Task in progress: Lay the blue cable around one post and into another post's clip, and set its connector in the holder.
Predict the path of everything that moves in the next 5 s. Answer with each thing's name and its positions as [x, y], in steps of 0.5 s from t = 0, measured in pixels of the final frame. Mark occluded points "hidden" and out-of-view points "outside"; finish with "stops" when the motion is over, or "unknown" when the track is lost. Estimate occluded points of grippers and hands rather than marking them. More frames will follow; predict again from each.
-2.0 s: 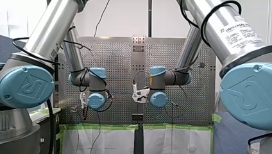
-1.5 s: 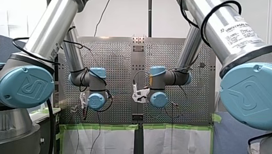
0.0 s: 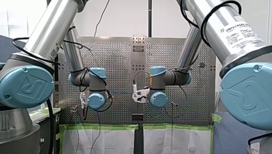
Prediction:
blue cable with connector: [99, 123] [99, 123] [99, 123] [99, 123] [99, 124] [99, 124] [99, 126] [100, 127] [100, 126] [98, 122] [97, 116]
robot's left gripper: [107, 94] [107, 94] [107, 94] [107, 94] [107, 94] [107, 94] [107, 94] [107, 100] [108, 100] [105, 92] [103, 84]
robot's right gripper: [147, 91] [147, 91] [147, 91] [147, 91] [147, 91] [148, 96] [148, 99] [148, 99] [148, 99] [149, 89] [149, 72]

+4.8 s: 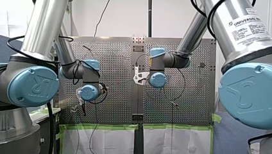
blue cable with connector: [97, 119] [98, 112] [96, 105] [88, 96] [80, 86] [76, 81] [76, 79] [73, 77] [73, 77] stops
robot's left gripper: [103, 88] [104, 76] [101, 65] [93, 51] [87, 35] [81, 31] [80, 33] [76, 31] [72, 37] [75, 41] [74, 43]
robot's right gripper: [149, 77] [149, 65] [148, 54] [143, 53] [138, 46] [133, 39] [129, 38] [126, 36] [127, 34] [126, 39] [125, 41]

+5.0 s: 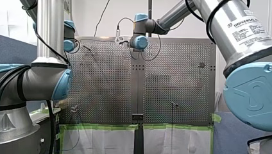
blue cable with connector: [72, 79] [72, 79] [73, 80] [73, 80] [76, 78] [79, 76] [84, 73] [91, 71] [100, 69] [105, 72] [109, 75]
robot's left gripper: [74, 43] [79, 51] [81, 54] [83, 56] [84, 56] [82, 58] stops
robot's right gripper: [125, 41] [125, 44] [133, 50] [138, 58] [141, 64] [149, 70] [165, 76] [177, 81] [192, 96] [204, 111] [205, 111]

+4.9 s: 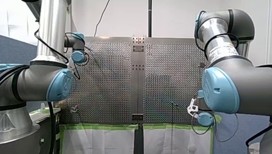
blue cable with connector: [108, 75] [111, 78] [114, 81] [117, 84] [119, 86] [118, 87] [118, 87] [117, 86] stops
robot's right gripper: [206, 111] [206, 113] [212, 122] [218, 135] [216, 148] [213, 142] [210, 129] [205, 120] [201, 107] [200, 98] [200, 102]

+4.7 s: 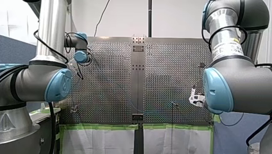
robot's left gripper: [88, 59] [88, 59] [92, 61] [86, 62] [81, 61] [80, 47] [78, 31] [80, 32] [79, 35] [80, 36] [77, 37]
robot's right gripper: [200, 98] [200, 103] stops

